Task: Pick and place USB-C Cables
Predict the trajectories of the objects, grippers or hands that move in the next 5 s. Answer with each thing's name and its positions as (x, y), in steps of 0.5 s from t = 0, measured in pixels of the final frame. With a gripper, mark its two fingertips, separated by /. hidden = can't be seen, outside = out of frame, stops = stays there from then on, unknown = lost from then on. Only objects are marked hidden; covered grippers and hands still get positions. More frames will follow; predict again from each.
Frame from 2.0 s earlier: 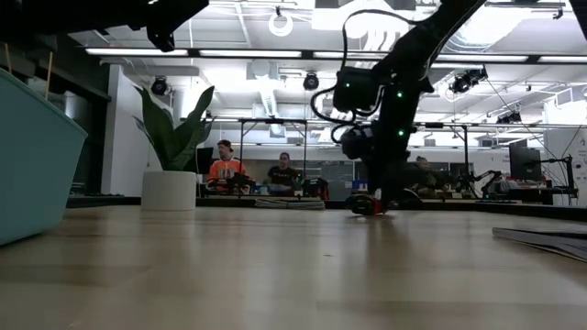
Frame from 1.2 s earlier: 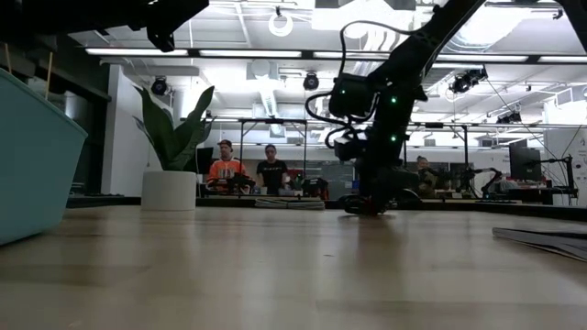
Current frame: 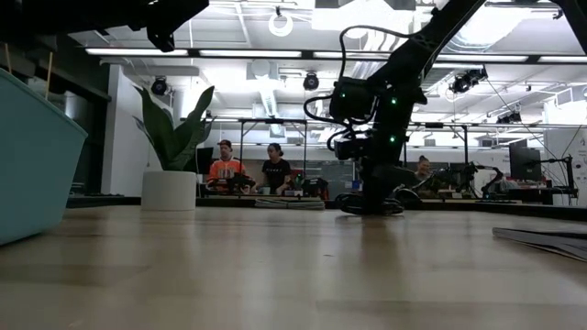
black coiled cable with red strap: (370, 204) (380, 153) (390, 102) (398, 59) (395, 49) (393, 39) (392, 36) (381, 37) (330, 38) (302, 41) (300, 42)
robot's left gripper: outside outside outside outside outside outside outside (218, 7)/outside (272, 26)/(272, 8) (296, 14)/outside (304, 6)/outside
robot's right gripper: (374, 220)/(372, 218) (388, 172)/(387, 172) (411, 126)/(410, 127) (390, 50)/(389, 54) (391, 32)/(389, 37) (383, 22)/(381, 26) (384, 26)/(382, 30) (376, 26)/(374, 30) (316, 28)/(316, 32) (292, 31)/(291, 36) (290, 30)/(289, 34)

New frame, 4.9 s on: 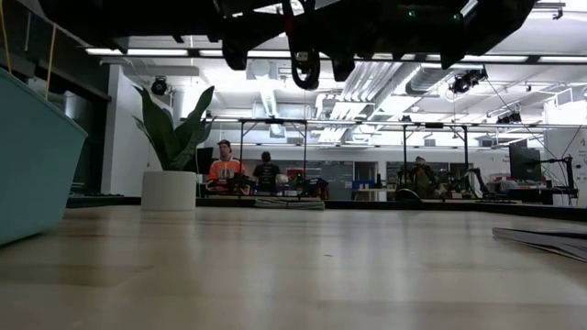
black coiled cable with red strap: (302, 41) (291, 46) (291, 50) (290, 53) (289, 55) (268, 48) (230, 38) (203, 38) (182, 36) (140, 28) (79, 16)
robot's left gripper: (299, 4)/outside (312, 2)/outside outside (312, 0)/outside (312, 4)/(312, 3) (295, 3)/(295, 3) outside outside outside outside outside
robot's right gripper: (292, 27)/(291, 32) (279, 28)/(278, 33) (280, 33)/(278, 38) (282, 39)/(279, 48) (282, 37)/(278, 60) (335, 17)/(324, 42) outside/(390, 8) outside/(395, 12) stops

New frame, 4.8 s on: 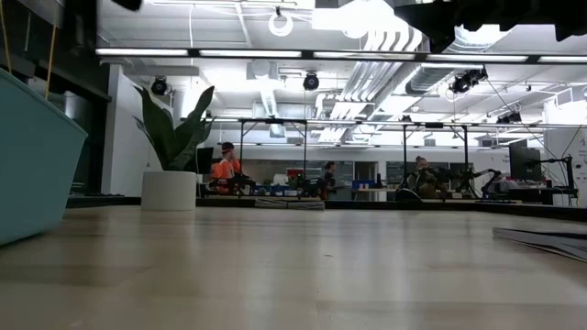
robot's left gripper: outside outside outside outside outside outside outside (38, 51)/outside outside outside outside
robot's right gripper: outside/(394, 14) outside/(394, 15) outside/(394, 16) outside/(394, 16) outside/(394, 16) outside/(394, 17) outside/(394, 17) (406, 0)/(393, 23) (398, 12)/(388, 33) (398, 12)/(388, 33) (397, 0)/(387, 22)

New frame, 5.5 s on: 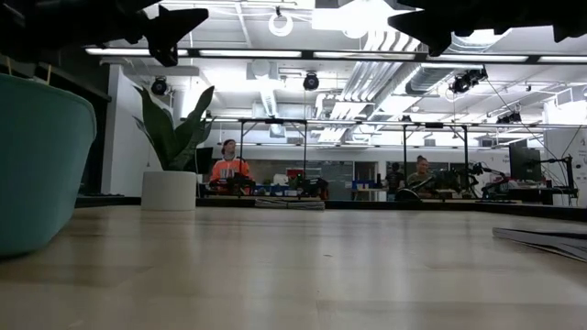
grey braided cable bundle: (290, 204) (290, 204) (290, 204) (290, 204) (289, 204) (289, 204) (303, 205) (316, 209) (364, 212) stops
robot's right gripper: (395, 3)/(387, 24) (381, 40)/(385, 61) (326, 127)/(342, 133) (317, 176)/(327, 177) (323, 198)/(323, 198) (318, 200)/(318, 200) (333, 209)/(333, 209) (361, 212)/(361, 212) (410, 200)/(410, 200) (363, 145)/(363, 145) (361, 148)/(362, 150)

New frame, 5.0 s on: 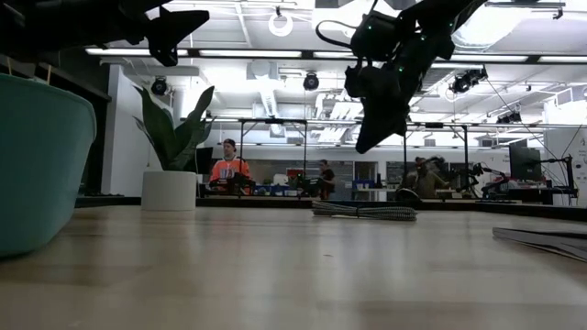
grey braided cable bundle: (364, 212) (364, 212) (364, 212) (364, 212) (364, 212) (363, 211) (363, 210) (372, 206) (388, 174) (350, 94) (339, 67)
robot's right gripper: (361, 148)/(362, 150) (357, 146)/(364, 153) (356, 159)/(363, 165) (366, 219)/(371, 218) (368, 222)/(374, 221) (370, 222)/(373, 221) (373, 222)/(373, 222) (390, 214)/(390, 213) (394, 191)/(394, 191) (337, 79)/(337, 80) (328, 62)/(328, 62)

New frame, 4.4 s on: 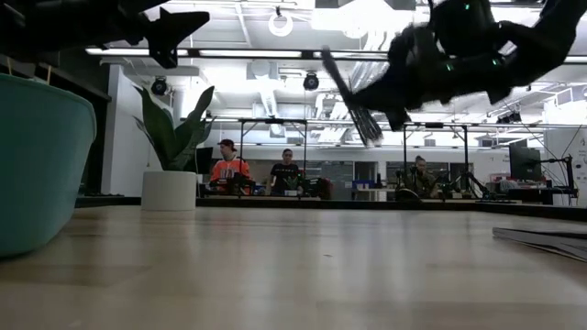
grey braided cable bundle: (352, 99) (342, 73) (329, 50) (307, 48) (292, 51) (287, 54) (283, 55) (278, 56) (262, 56) (229, 55) (195, 53)
robot's left gripper: outside outside outside (284, 24)/outside (303, 20)/outside (308, 21)/(310, 4) (309, 16)/(309, 15) (309, 20)/(309, 20) (282, 1)/(282, 1) (221, 10)/(221, 10) (221, 15)/(221, 15)
robot's right gripper: (345, 103)/(345, 104) (328, 60)/(328, 61) (327, 52)/(327, 52) (297, 49)/(297, 49) (280, 48)/(280, 49) (280, 53)/(280, 53) (280, 52)/(280, 57) (281, 52)/(282, 69) (320, 51)/(319, 71) (379, 37)/(374, 59) (378, 39)/(373, 61)

